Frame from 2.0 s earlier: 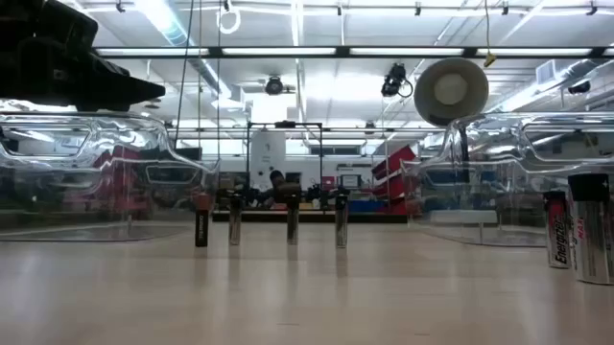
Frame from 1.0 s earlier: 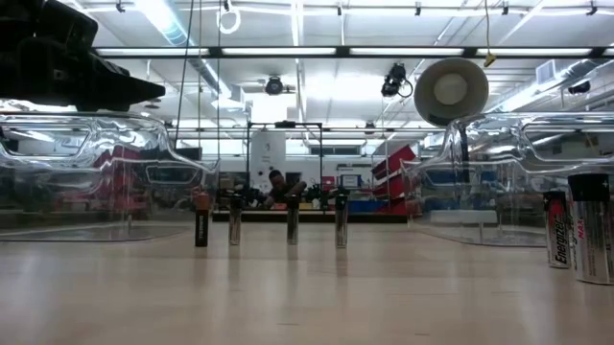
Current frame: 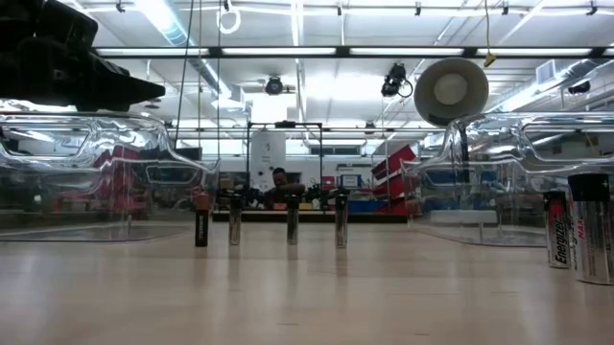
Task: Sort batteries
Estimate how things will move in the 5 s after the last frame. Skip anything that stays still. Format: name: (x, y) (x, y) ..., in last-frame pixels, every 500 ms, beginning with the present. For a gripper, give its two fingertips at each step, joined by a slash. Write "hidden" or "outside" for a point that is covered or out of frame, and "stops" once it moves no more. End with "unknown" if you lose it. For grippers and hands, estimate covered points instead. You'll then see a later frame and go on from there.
robot's left gripper: (161, 91)/(161, 91) (162, 88)/(162, 88) (162, 86)/(162, 86) (163, 71)/(163, 71) outside outside outside outside (171, 10)/(171, 10) (172, 46)/(172, 46) (175, 43)/(175, 43)

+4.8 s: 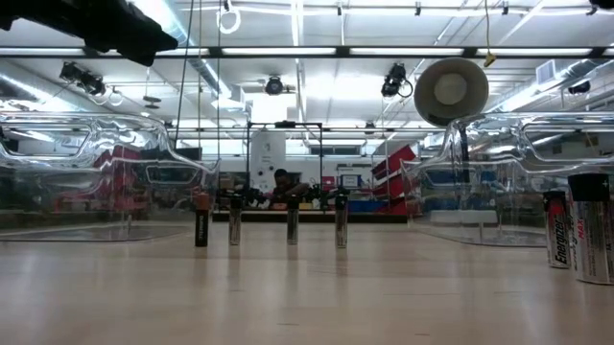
robot's left gripper: (175, 44)/(175, 44) (202, 17)/(202, 17) (208, 21)/(207, 21) outside outside outside outside outside outside outside outside

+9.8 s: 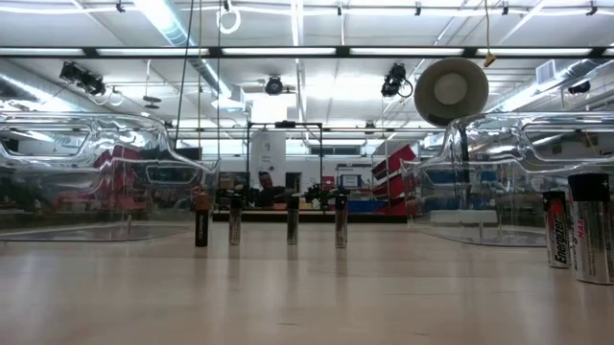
robot's left gripper: outside outside outside outside outside outside outside outside outside outside (66, 37)/(64, 36)

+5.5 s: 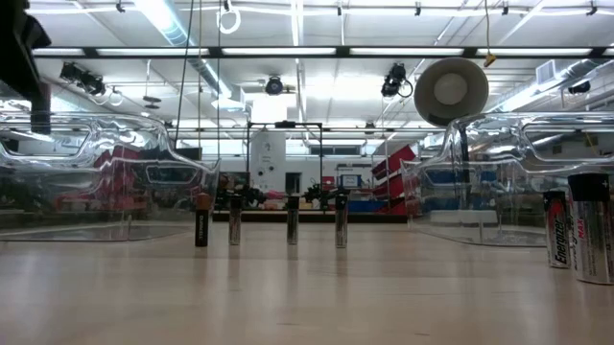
black and copper battery: (40, 108) (34, 117) (37, 168) (40, 220) (40, 230) stops
robot's left gripper: (40, 103)/(37, 102) (37, 110)/(31, 107) outside outside outside outside outside outside outside outside outside

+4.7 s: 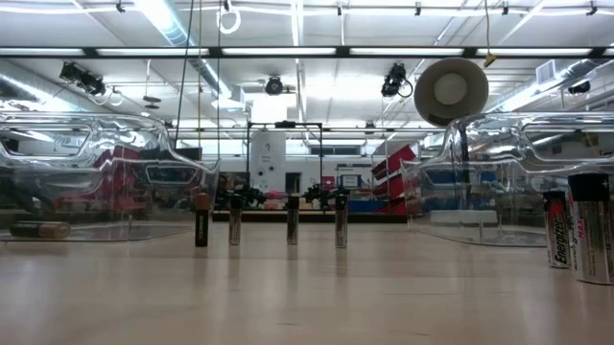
small dark battery: hidden hidden (138, 80) (138, 108) (138, 165) (140, 224) stops
robot's left gripper: outside outside (136, 66)/(136, 66) (130, 138)/(130, 138) (151, 117)/(153, 113) (95, 18)/outside outside outside outside outside outside

